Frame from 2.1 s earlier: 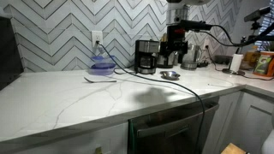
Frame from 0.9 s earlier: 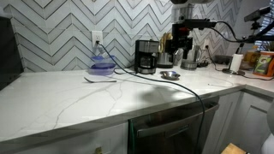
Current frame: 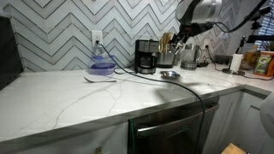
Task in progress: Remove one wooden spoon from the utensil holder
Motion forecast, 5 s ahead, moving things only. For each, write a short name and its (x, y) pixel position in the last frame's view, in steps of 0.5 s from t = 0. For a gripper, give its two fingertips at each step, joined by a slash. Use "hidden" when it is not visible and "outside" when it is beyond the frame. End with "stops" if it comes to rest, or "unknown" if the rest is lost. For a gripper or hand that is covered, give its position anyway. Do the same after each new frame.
wooden spoon: (165, 49) (165, 49) (165, 49) (165, 49) (165, 49) (165, 49) (165, 49) (165, 48) (165, 45) (166, 42) (167, 38)
gripper: (184, 43)/(174, 48) (178, 45)/(170, 48) (178, 44)/(169, 48) (180, 35)/(170, 38) (178, 29)/(168, 31) (176, 32)/(166, 32) (172, 35)/(167, 35) (170, 35)/(168, 35) (171, 33)/(168, 33) (172, 28)/(169, 28) (173, 24)/(170, 24)

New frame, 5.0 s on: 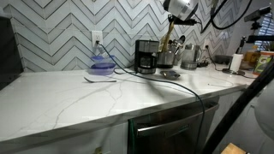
wooden spoon: (167, 38) (167, 34) (165, 47) stops
gripper: (173, 24)/(170, 24) (173, 20)/(170, 20) (175, 16)/(172, 16) (175, 15)/(172, 16) (173, 22)/(168, 23) (178, 25)/(170, 27) (177, 25)/(169, 27) (178, 29)/(172, 30) (175, 32)/(170, 33) (172, 36)/(167, 37) (169, 39)/(167, 40)

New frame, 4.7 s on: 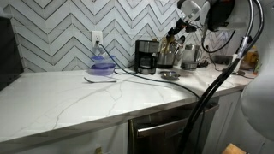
wooden spoon: (165, 49) (165, 49) (166, 47) (167, 41) (169, 33) (169, 29) (169, 28) (171, 29) (175, 29) (181, 30) (186, 31)
gripper: (171, 38)/(167, 39) (168, 39)/(167, 39) (168, 38)/(168, 38) (170, 31)/(169, 31) (172, 22)/(171, 22) (172, 17)/(171, 17) (171, 16)/(169, 16) (172, 18)/(171, 18) (172, 16)/(171, 17) (171, 14)/(170, 15) (179, 17)/(177, 18)

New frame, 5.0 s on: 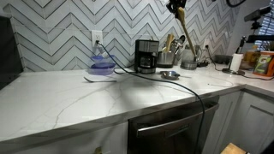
wooden spoon: (186, 31) (184, 36) (182, 37) (174, 31) (157, 27) (146, 27) (142, 31) (128, 46) (122, 63) (120, 68) (119, 66)
gripper: (179, 17)/(177, 18) (178, 23)/(176, 24) (177, 23)/(175, 24) (165, 18)/(163, 19) (143, 16)/(142, 18) (133, 16)/(131, 18) (128, 20)/(126, 22) (111, 36)/(109, 38) (107, 53)/(105, 56) (105, 59)/(103, 62) (105, 59)/(103, 61)

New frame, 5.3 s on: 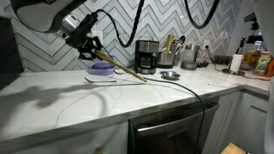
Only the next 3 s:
wooden spoon: (119, 65) (116, 68) (118, 73) (120, 82) stops
gripper: (103, 57)/(102, 60) (100, 60)/(98, 63) (100, 61)/(97, 68) (101, 61)/(94, 75) (98, 59)/(90, 73) (99, 52)/(86, 65) (104, 53)/(88, 65)

